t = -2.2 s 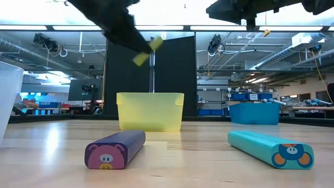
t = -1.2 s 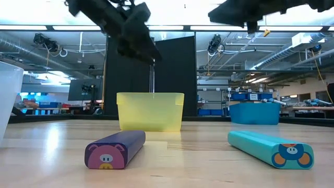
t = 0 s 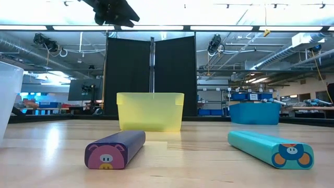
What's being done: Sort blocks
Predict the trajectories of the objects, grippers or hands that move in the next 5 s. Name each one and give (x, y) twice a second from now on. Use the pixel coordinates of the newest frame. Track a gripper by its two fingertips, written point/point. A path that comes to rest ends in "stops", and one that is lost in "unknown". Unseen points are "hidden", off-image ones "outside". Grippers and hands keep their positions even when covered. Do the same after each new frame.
robot's left gripper: (134, 26)/(139, 20) (134, 26)/(139, 20) (132, 29)/(137, 23) (131, 27)/(136, 21) (120, 6)/outside outside outside outside (111, 29)/(117, 20) (128, 75)/(137, 72) (138, 102)/(151, 101)
robot's right gripper: outside outside outside outside (285, 66)/(281, 72) (106, 2)/(110, 13) outside outside outside outside/(179, 12) outside

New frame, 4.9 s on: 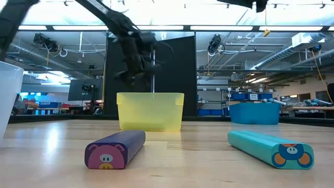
robot's left gripper: (137, 96)/(149, 94) (134, 113)/(152, 114) (133, 116)/(151, 118) (131, 117)/(149, 118) (135, 117)/(156, 117) (142, 101)/(164, 102) (142, 106)/(165, 106) (135, 113)/(158, 113) (133, 115)/(156, 116) (129, 120)/(152, 121) (133, 122)/(155, 122)
robot's right gripper: outside outside/(231, 1) outside/(231, 1) outside/(231, 1) outside outside outside outside outside outside outside

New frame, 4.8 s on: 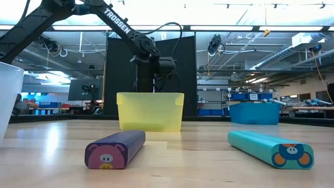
teal block: hidden hidden hidden hidden hidden hidden (199, 87) (215, 82) (238, 89) hidden hidden
robot's left gripper: (133, 122)/(155, 122) (131, 122)/(154, 122) (135, 122)/(150, 122) (139, 122)/(146, 122) (141, 121)/(146, 121) (156, 113)/(161, 113) (195, 91)/(200, 88) (214, 80)/(218, 75) (240, 87)/(245, 82) (245, 93)/(252, 85) (230, 85)/(242, 76)

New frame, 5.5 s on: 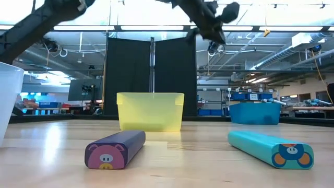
yellow block: hidden hidden hidden hidden hidden hidden hidden hidden (306, 48) (154, 29) (149, 89)
robot's left gripper: (224, 43)/(225, 43) (202, 13)/(202, 13) (144, 25)/(144, 25) (108, 25)/(108, 25) (106, 26)/(106, 26) (106, 26)/(106, 26) (106, 27)/(106, 27) (106, 27)/(106, 27) (106, 27)/(106, 27) (106, 27)/(106, 27) (106, 30)/(106, 30)
robot's right gripper: outside outside (220, 0)/(219, 11) (228, 78)/(226, 85) outside outside outside outside (295, 52)/(297, 62) (147, 22)/(153, 27) (143, 43)/(156, 51)

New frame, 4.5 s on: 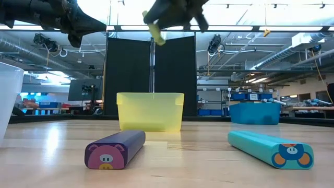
yellow block: (154, 29) (149, 89) (147, 113) (146, 123) stops
robot's left gripper: (106, 27)/(106, 27) (106, 30)/(106, 30) (104, 38)/(104, 38) (85, 75)/(83, 69) outside outside outside outside outside outside outside
robot's right gripper: (147, 22)/(153, 27) (143, 43)/(156, 51) (152, 12)/(165, 21) outside/(192, 6) outside/(193, 5) outside/(193, 5) outside/(192, 3) stops

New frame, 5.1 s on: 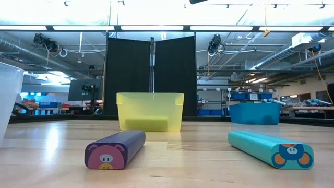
teal block with mouse picture: (270, 149) (270, 149) (270, 149) (270, 149) (270, 149) (270, 149) (270, 149) (270, 149) (275, 149) (280, 149) (285, 149)
robot's right gripper: outside/(191, 2) outside/(191, 2) outside/(191, 2) outside/(191, 2) outside/(190, 2) outside/(187, 1) (189, 18)/(196, 32) (230, 91)/(251, 105) (222, 117)/(255, 119) (236, 150)/(279, 149) (248, 161)/(267, 159)

